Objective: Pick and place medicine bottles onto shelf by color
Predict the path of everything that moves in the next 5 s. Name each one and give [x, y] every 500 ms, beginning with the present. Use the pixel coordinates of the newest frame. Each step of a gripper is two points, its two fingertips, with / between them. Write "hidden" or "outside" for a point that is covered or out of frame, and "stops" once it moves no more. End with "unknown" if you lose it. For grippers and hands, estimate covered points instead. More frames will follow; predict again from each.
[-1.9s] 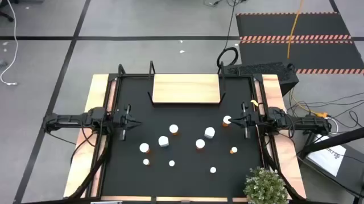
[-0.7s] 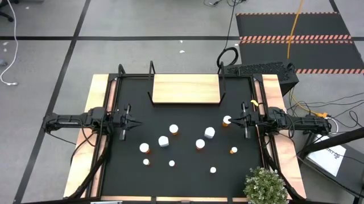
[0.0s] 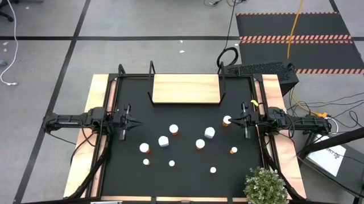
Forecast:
right gripper: [229, 119]/[229, 121] [229, 119]/[229, 121] [229, 119]/[229, 121] [229, 119]/[229, 121] [229, 119]/[229, 121] [229, 119]/[229, 121] [228, 117]/[228, 119] [225, 112]/[225, 114] [220, 108]/[221, 114] [220, 109]/[221, 120] [221, 112]/[222, 125]

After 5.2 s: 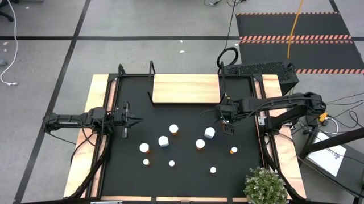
orange medicine bottle with white cap: [226, 121] [226, 121] [226, 121] [219, 114] [213, 106] [208, 96] [213, 72] hidden hidden hidden [208, 76]
black handheld controller: hidden hidden hidden hidden hidden hidden [238, 199] [228, 194] [218, 189] stops
right gripper: [220, 113]/[222, 126] [224, 114]/[226, 126] [225, 117]/[226, 125] [219, 110]/[219, 118] [213, 103]/[211, 110] [209, 92]/[206, 99] [215, 69]/[210, 75] [213, 67]/[208, 72] [210, 70]/[204, 75] [210, 72]/[205, 77] [211, 74]/[205, 79]

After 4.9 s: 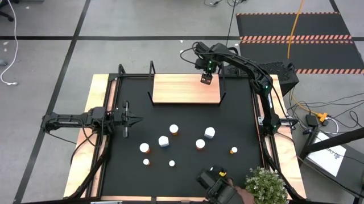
left gripper: [143, 118]/[143, 119] [143, 118]/[143, 119] [143, 119]/[143, 120] [143, 120]/[143, 122] [142, 120]/[142, 122] [151, 124]/[151, 127] [162, 132]/[160, 139] [172, 133]/[170, 144] [183, 133]/[180, 146] [195, 133]/[192, 150] [201, 138]/[197, 151]
right gripper: [210, 74]/[205, 79] [212, 73]/[204, 80] [210, 80]/[203, 89] [207, 87]/[203, 99] [209, 102]/[207, 117] [209, 112]/[209, 126] [210, 117]/[211, 131] [210, 118]/[211, 132] [210, 118]/[211, 132] [211, 117]/[213, 132] [215, 118]/[218, 132]

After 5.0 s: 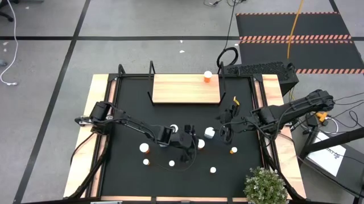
orange medicine bottle with white cap: [200, 145] [200, 145] [200, 145] [194, 138] [187, 125] [189, 124] [191, 124] [193, 124] [197, 124] stops
left gripper: [201, 138]/[197, 151] [202, 140]/[199, 151] [201, 141]/[199, 150] [196, 135]/[194, 143] [190, 121]/[189, 130] [192, 119]/[191, 128] [193, 119]/[192, 129] [193, 117]/[192, 131] [192, 115]/[190, 133] [192, 118]/[190, 137] [194, 119]/[193, 134]
right gripper: [215, 118]/[218, 132] [215, 118]/[218, 132] [215, 117]/[217, 132] [213, 117]/[215, 132] [204, 118]/[205, 132] [193, 119]/[191, 131] [191, 118]/[189, 130] [192, 120]/[191, 129] [196, 120]/[194, 130] stops

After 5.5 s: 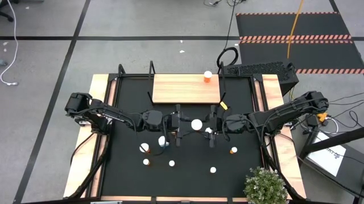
right gripper: [196, 120]/[195, 130] [194, 120]/[193, 130] [194, 118]/[193, 133] [204, 118]/[204, 133] [201, 118]/[203, 132] [193, 119]/[195, 131] stops

